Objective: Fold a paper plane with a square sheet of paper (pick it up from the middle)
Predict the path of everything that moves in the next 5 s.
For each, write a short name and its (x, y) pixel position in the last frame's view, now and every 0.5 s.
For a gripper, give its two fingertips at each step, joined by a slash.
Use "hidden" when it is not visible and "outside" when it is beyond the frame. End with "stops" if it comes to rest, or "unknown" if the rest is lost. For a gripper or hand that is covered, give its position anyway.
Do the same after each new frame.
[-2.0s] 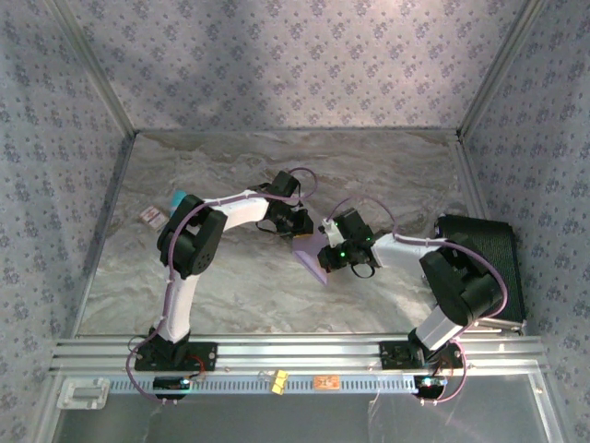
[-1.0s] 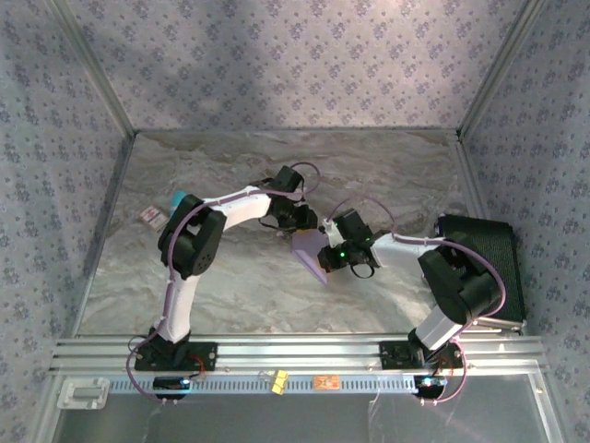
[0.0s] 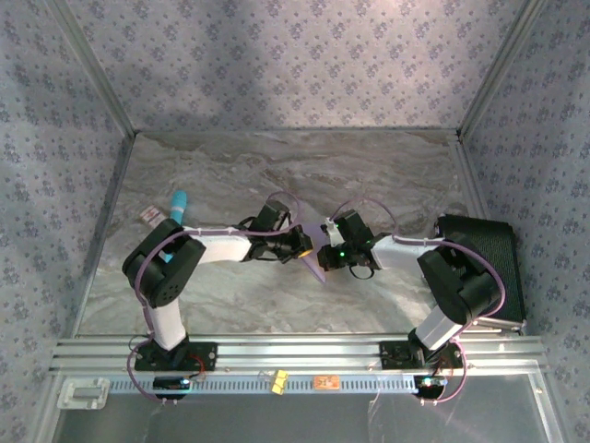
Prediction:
robot's right gripper: (320, 260)/(320, 260) (320, 260)/(320, 260) (320, 260)/(320, 260) (318, 258)/(326, 257) (312, 266)/(313, 266) (309, 273)/(309, 273) (313, 276)/(313, 276) (316, 278)/(316, 278) (321, 284)/(322, 285) (309, 268)/(310, 268) (315, 279)/(316, 279)

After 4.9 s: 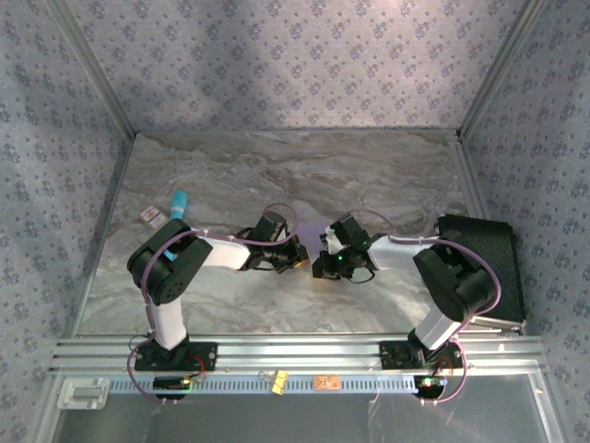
robot's left gripper: (308, 259)/(308, 259) (308, 259)/(308, 258) (308, 259)/(308, 258) (306, 258)/(308, 257) (311, 263)/(311, 263) (302, 256)/(303, 255) (292, 247)/(292, 247) (286, 242)/(287, 241) (302, 254)/(303, 254) stops
robot's right gripper: (313, 276)/(314, 276) (321, 284)/(322, 285) (312, 268)/(313, 268) (314, 273)/(315, 273) (315, 273)/(315, 273) (315, 273)/(315, 273) (315, 273)/(316, 273) (315, 273)/(315, 273) (316, 273)/(316, 273) (309, 263)/(309, 263) (307, 270)/(307, 270)

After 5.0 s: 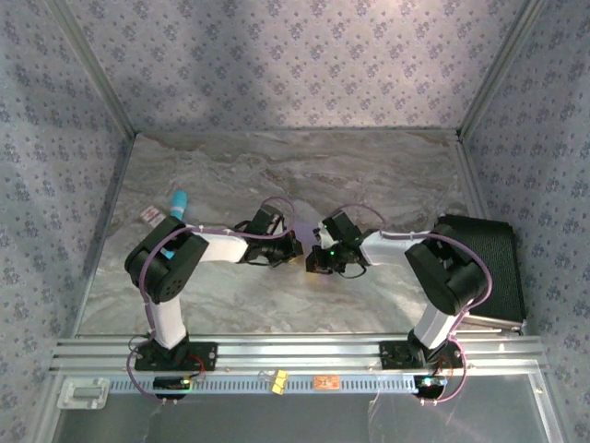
robot's left gripper: (302, 254)/(302, 254) (302, 254)/(302, 254) (300, 264)/(304, 262) (280, 255)/(288, 248) (282, 260)/(290, 254) (283, 257)/(293, 248) (292, 252)/(300, 244) (301, 244)/(302, 243) (294, 240)/(294, 240) stops
robot's right gripper: (307, 270)/(307, 270) (325, 284)/(326, 284) (332, 266)/(342, 269) (319, 258)/(327, 260) (320, 257)/(322, 258) (322, 255)/(322, 255) (324, 254)/(324, 254) (323, 253)/(327, 254) (327, 251)/(338, 251) (315, 268)/(325, 260) (312, 273)/(321, 263)

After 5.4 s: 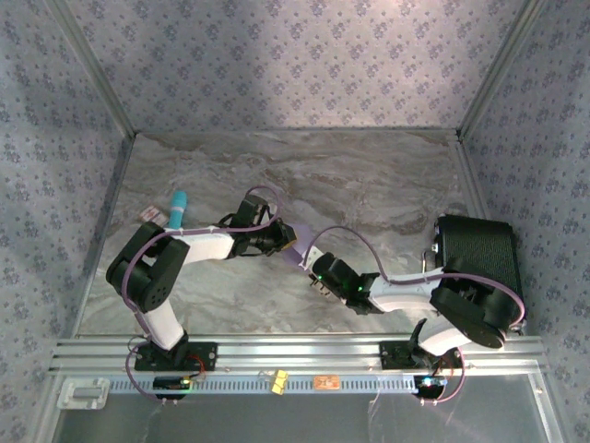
robot's left gripper: (295, 240)/(296, 239) (295, 240)/(296, 239) (294, 241)/(297, 238) (283, 239)/(296, 228) (279, 238)/(290, 229) (284, 239)/(287, 236) (293, 246)/(295, 244) stops
robot's right gripper: (315, 269)/(320, 263) (316, 269)/(320, 264) (315, 266)/(317, 265) (314, 269)/(316, 267) (310, 265)/(311, 264) (306, 265)/(307, 264) stops

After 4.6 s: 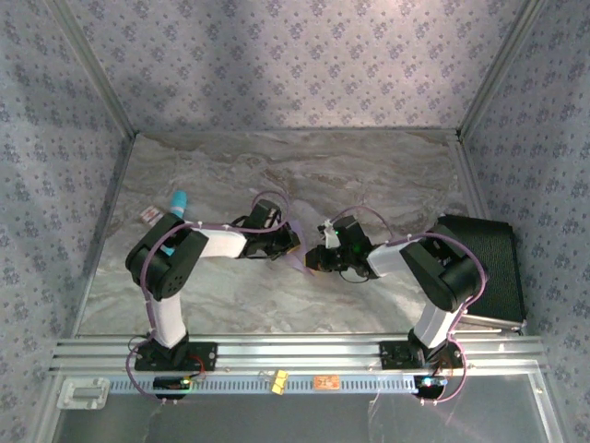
robot's right gripper: (304, 262)/(304, 263) (304, 264)/(306, 264) (306, 267)/(307, 267) (307, 271)/(309, 271) (309, 273)/(312, 273) (310, 273)/(313, 273) (312, 274)/(313, 274) (313, 272)/(315, 272) (305, 262)/(306, 262) (299, 268)/(300, 268) (302, 272)/(303, 272)

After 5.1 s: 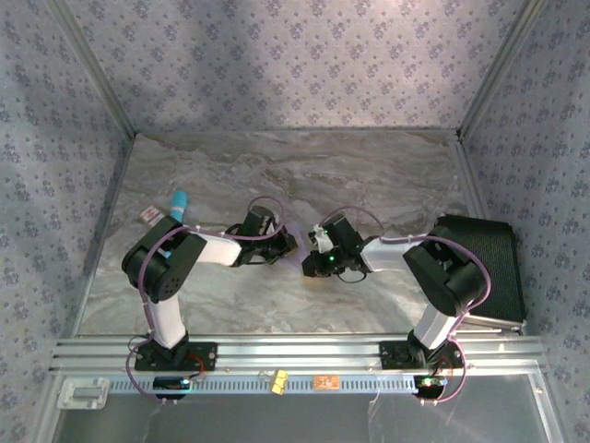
robot's right gripper: (303, 272)/(304, 272) (310, 278)/(311, 278) (308, 268)/(309, 268) (297, 258)/(298, 258) (300, 262)/(301, 262) (300, 263)/(301, 263) (292, 259)/(294, 259) (296, 266)/(297, 266) stops

